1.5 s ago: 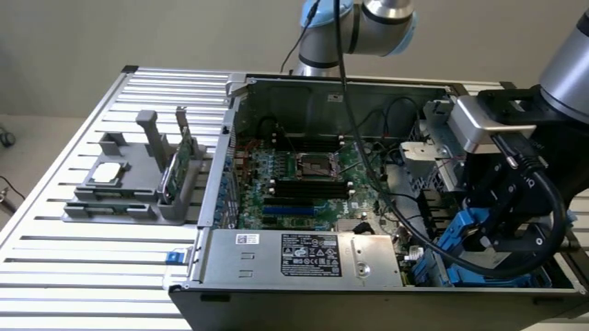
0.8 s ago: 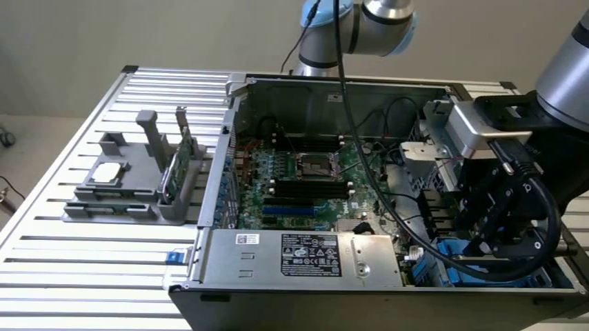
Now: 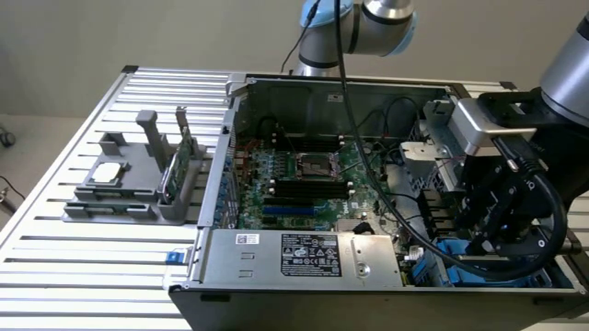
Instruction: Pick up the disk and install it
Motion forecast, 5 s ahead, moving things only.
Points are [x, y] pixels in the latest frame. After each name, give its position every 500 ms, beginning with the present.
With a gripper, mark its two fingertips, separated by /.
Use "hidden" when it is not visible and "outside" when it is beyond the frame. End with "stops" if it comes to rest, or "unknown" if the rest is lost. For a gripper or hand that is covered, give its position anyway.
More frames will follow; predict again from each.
gripper: [463, 230]/[474, 254] [469, 225]/[480, 249] [473, 223]/[485, 247] [475, 225]/[484, 242] stops

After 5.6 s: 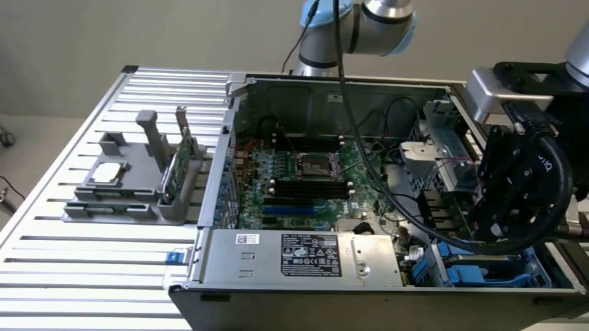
gripper: [477, 225]/[483, 241] [477, 224]/[482, 241] [478, 224]/[480, 241] [478, 224]/[479, 240] [479, 224]/[477, 239] [479, 224]/[476, 238] [479, 224]/[475, 237] [480, 224]/[473, 237] [480, 225]/[472, 235] stops

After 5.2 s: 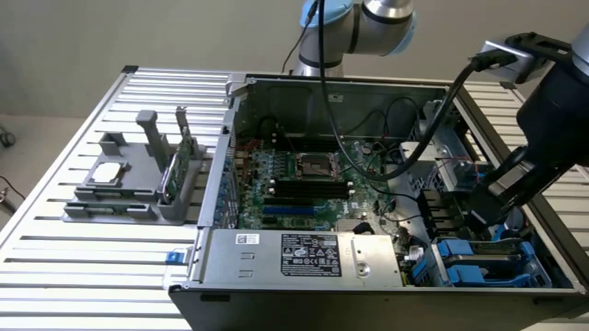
gripper: [484, 222]/[472, 231] [490, 217]/[477, 225] [496, 212]/[482, 219] [499, 212]/[484, 218] [510, 212]/[495, 218] [527, 213]/[513, 219] [537, 217]/[523, 223] [536, 222]/[522, 228] [533, 226]/[518, 231] [529, 230]/[513, 233] [526, 233]/[509, 235]

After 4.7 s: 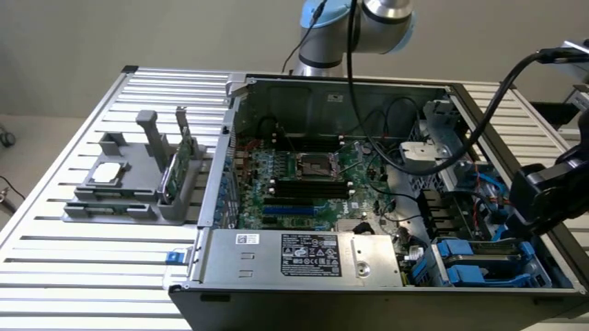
gripper: [528, 231]/[511, 234] [524, 235]/[507, 236] [521, 238]/[503, 238] [519, 240]/[501, 238] [519, 241]/[501, 239] [525, 242]/[506, 239] [529, 242]/[511, 240] stops

